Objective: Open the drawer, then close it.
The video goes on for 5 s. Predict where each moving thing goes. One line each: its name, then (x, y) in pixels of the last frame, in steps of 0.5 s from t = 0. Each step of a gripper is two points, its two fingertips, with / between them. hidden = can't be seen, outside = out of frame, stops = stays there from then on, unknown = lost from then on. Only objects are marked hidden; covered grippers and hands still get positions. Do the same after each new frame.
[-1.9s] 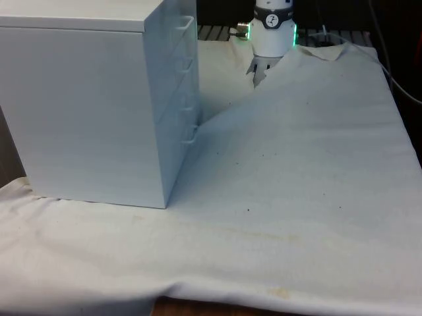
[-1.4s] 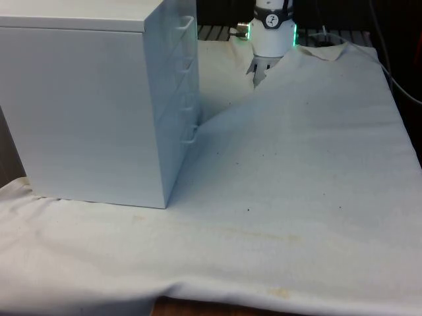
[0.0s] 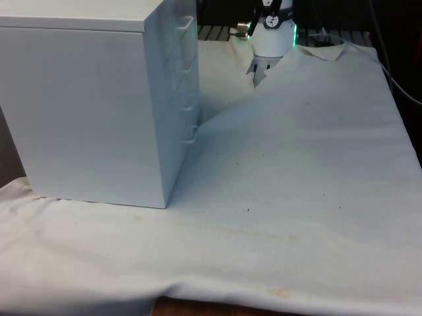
white drawer: (120, 36) (120, 36) (121, 36) (122, 36) (122, 36) (122, 36) (122, 36) (122, 36) (122, 36) (127, 36) (134, 37)
black robot gripper: (200, 14)/(249, 35) (191, 22)/(240, 44) (189, 23)/(225, 45) (198, 35)/(209, 42) (200, 33)/(207, 40) (200, 26)/(207, 39) (195, 10)/(221, 33) (187, 1)/(230, 32) (181, 10)/(227, 40) (186, 26)/(217, 45) (196, 41)/(202, 45)

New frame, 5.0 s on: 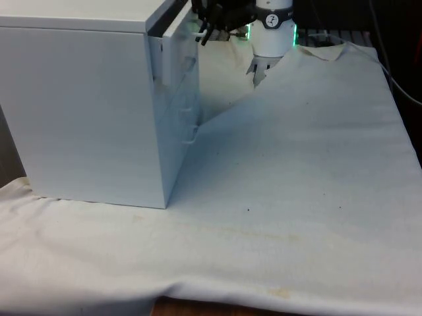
white drawer: (134, 37) (150, 37) (169, 39) (190, 40) (209, 42) (218, 42) (216, 47) (210, 55) stops
black robot gripper: (196, 41)/(202, 45) (213, 39)/(219, 43) (232, 41)/(237, 45) (252, 44)/(257, 48) (270, 46)/(276, 51) (280, 44)/(285, 50) (293, 48)/(299, 54) (308, 54)/(317, 64) (300, 54)/(325, 80) (298, 60)/(324, 87) (299, 71)/(307, 81)

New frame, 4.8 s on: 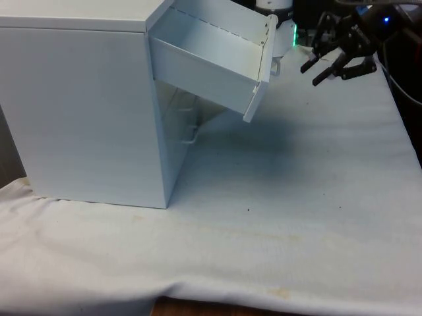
white drawer: (210, 55) (210, 55) (209, 55) (203, 48) (187, 42) (170, 39) (153, 38) (136, 37) (122, 36) (124, 36) (133, 36)
black robot gripper: (302, 71)/(314, 84) (293, 70)/(297, 75) (275, 64)/(278, 69) (263, 52)/(267, 56) (247, 39)/(251, 43) (229, 30)/(233, 35) (211, 26)/(215, 31) (194, 23)/(198, 28) (180, 21)/(184, 26) (186, 21)/(190, 26) (195, 21)/(199, 26)

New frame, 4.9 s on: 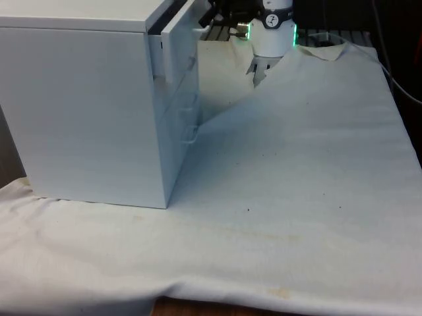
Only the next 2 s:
white drawer: (136, 36) (122, 36) stops
black robot gripper: (199, 22)/(203, 27) (180, 18)/(184, 22) (181, 0)/(185, 1) outside outside

